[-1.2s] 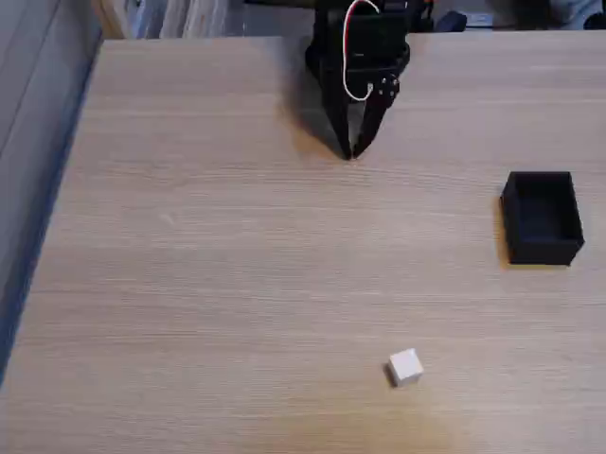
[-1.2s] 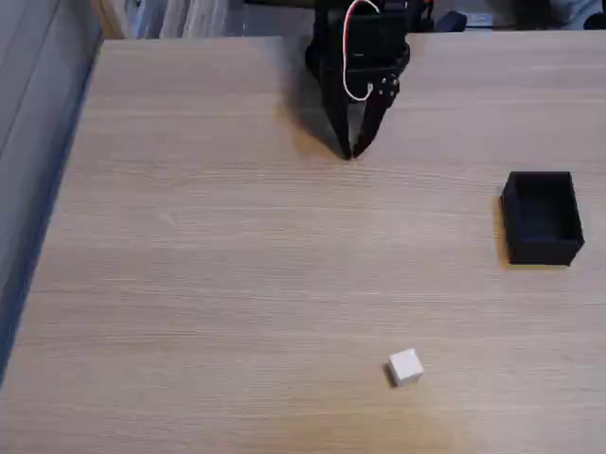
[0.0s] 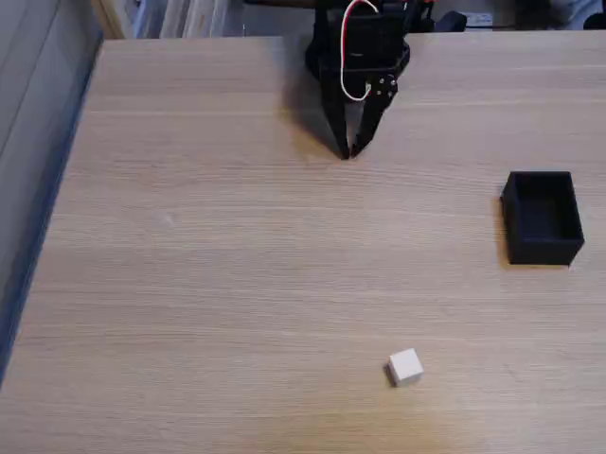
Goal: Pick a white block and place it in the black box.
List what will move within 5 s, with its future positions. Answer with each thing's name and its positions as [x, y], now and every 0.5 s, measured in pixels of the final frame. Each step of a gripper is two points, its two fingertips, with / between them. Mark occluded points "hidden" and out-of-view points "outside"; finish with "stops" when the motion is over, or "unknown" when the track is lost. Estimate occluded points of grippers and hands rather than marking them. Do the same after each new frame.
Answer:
gripper: [351, 154]/[351, 154] [351, 154]/[351, 154] [355, 156]/[355, 156] [383, 165]/[384, 165] [393, 195]/[412, 194] [375, 243]/[424, 244] [363, 286]/[413, 291] [382, 316]/[434, 320] [389, 346]/[441, 350] [389, 364]/[442, 367] [379, 374]/[430, 378]

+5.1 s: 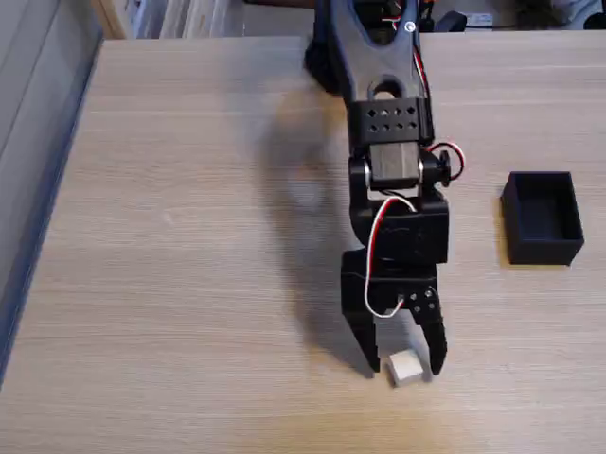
white block: [405, 367] [405, 367] [393, 370] [384, 281] [476, 195] [553, 170] [552, 197] [536, 225] stops
gripper: [380, 374]/[431, 378] [380, 375]/[426, 378] [381, 375]/[399, 376] [368, 299]/[387, 299] [463, 189]/[482, 184] [547, 177]/[563, 168] [559, 199]/[576, 190] [533, 199]/[546, 193] [436, 186]/[436, 186] [364, 174]/[364, 174] [357, 156]/[357, 156]

